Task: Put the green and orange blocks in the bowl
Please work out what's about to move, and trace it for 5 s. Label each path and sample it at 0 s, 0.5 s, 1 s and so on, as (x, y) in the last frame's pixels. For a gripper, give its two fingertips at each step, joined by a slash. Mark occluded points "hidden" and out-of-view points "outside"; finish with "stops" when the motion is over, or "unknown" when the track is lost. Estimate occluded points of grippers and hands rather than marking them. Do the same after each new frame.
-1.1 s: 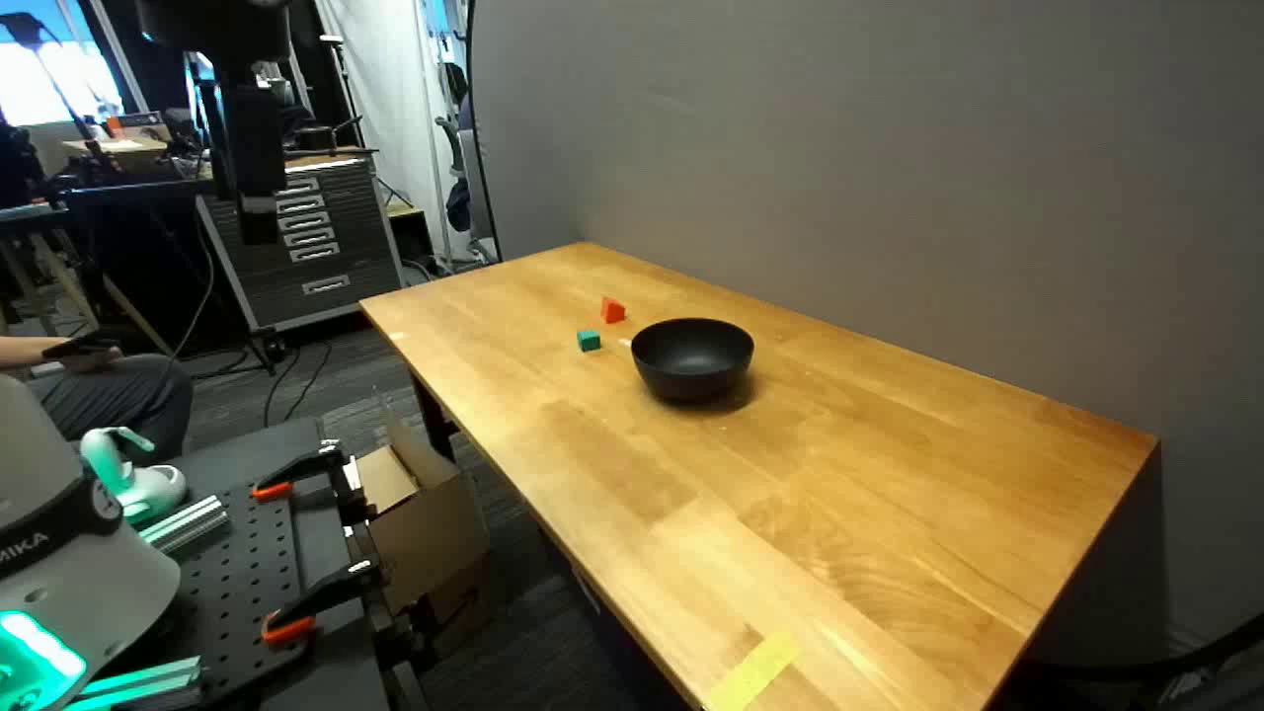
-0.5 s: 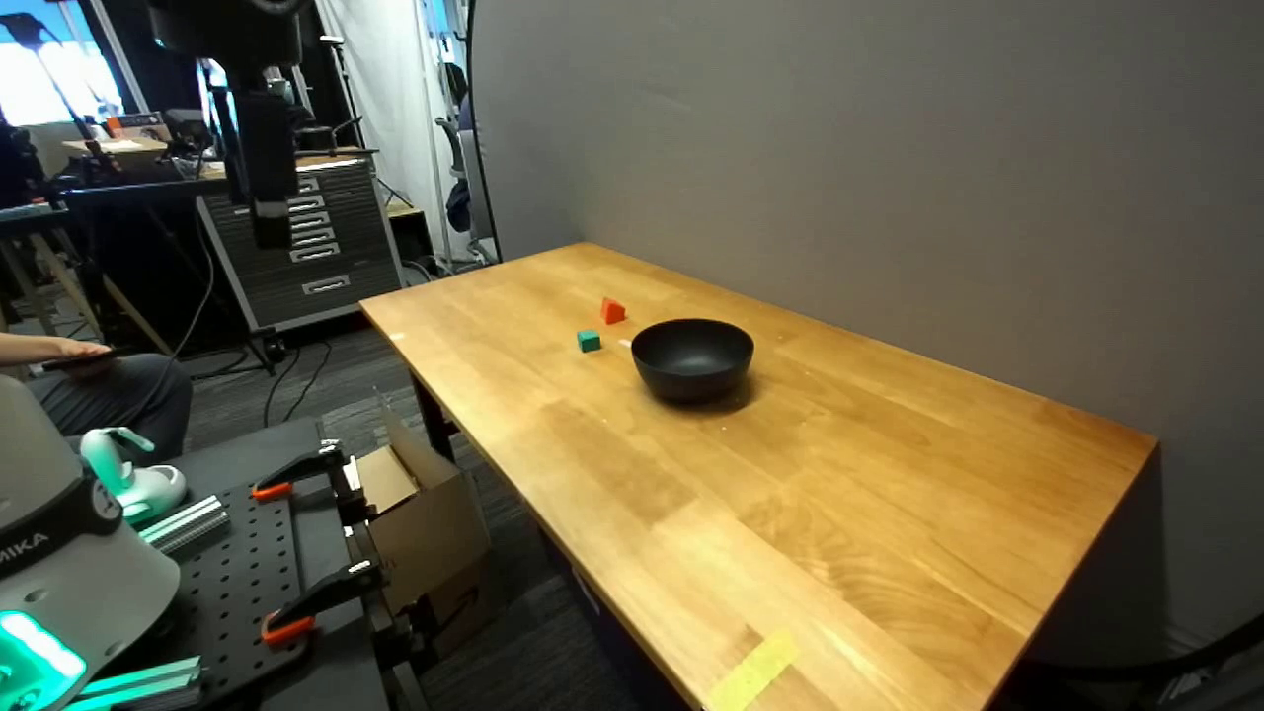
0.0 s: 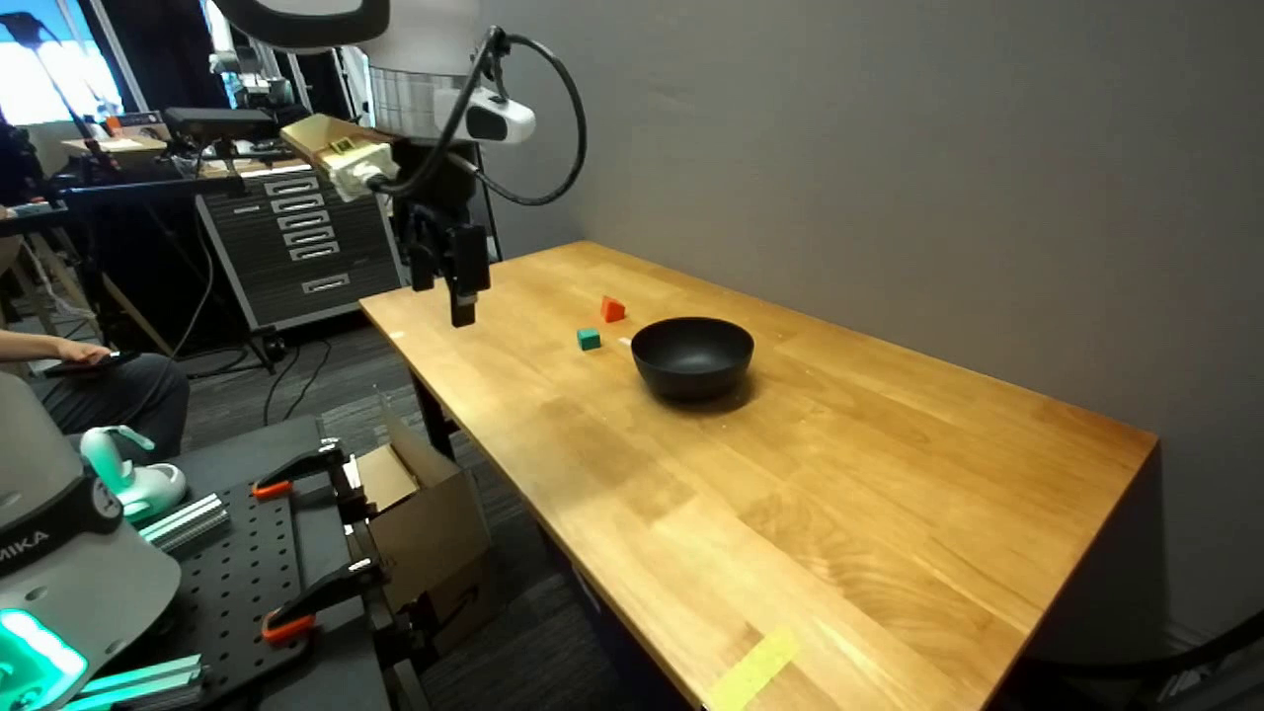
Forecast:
green block: (589, 340) (590, 340) (592, 340) (589, 336) (583, 329) (577, 322) (577, 320) (578, 318) (576, 318) (571, 316) (632, 312)
gripper: (464, 325)/(425, 294) (530, 352)/(490, 330) (603, 356)/(567, 336) (633, 351)/(601, 331) (616, 351)/(589, 329) (597, 337)/(571, 316) (577, 323)/(547, 301) (583, 318)/(548, 299) (585, 331)/(557, 317) (580, 329)/(563, 321) (643, 325)/(624, 322)

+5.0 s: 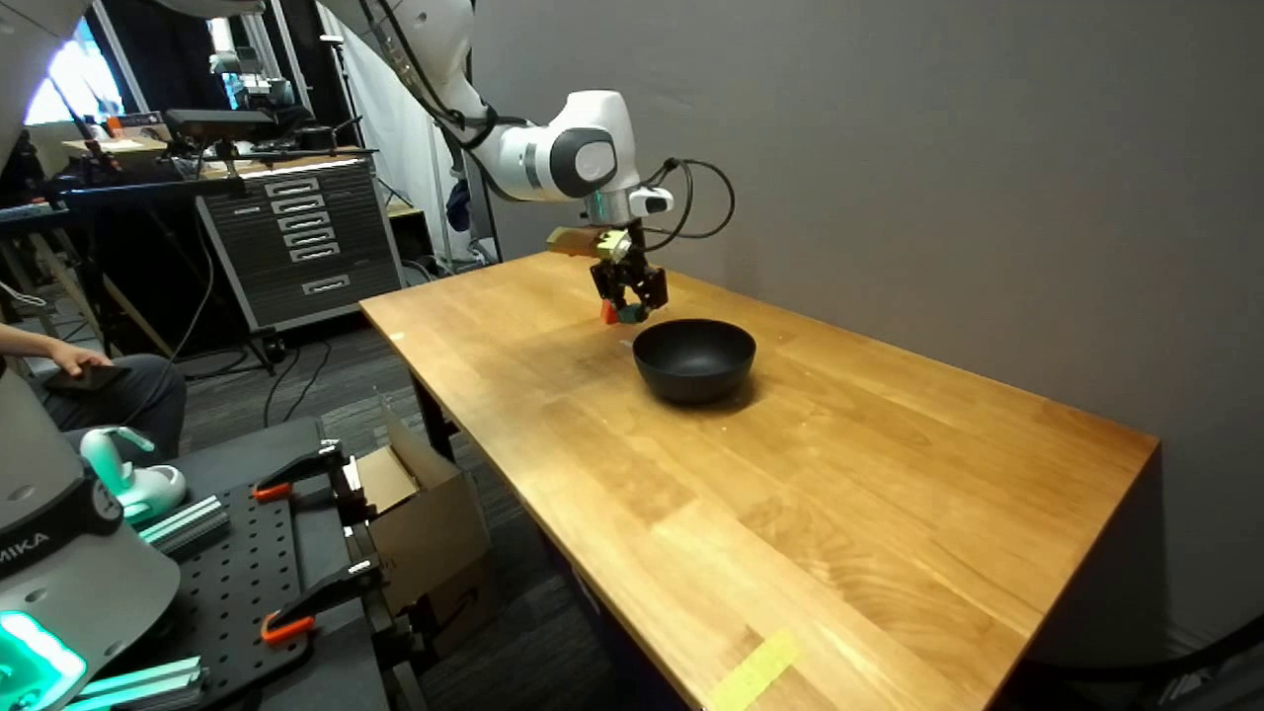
green block: (632, 312) (671, 314) (688, 341) (704, 369) stops
orange block: (612, 310) (612, 310) (612, 310) (612, 310) (612, 310) (612, 310) (612, 310) (616, 312) (668, 308) (690, 280) (697, 319)
gripper: (643, 325)/(624, 322) (683, 310)/(666, 310) (643, 321)/(609, 308) (614, 303)/(577, 280) (607, 328)/(572, 302) (631, 321)/(594, 305) (630, 323)/(603, 313) (626, 323)/(606, 317) (683, 315)/(663, 315) (712, 279)/(694, 283) (728, 290)/(709, 296)

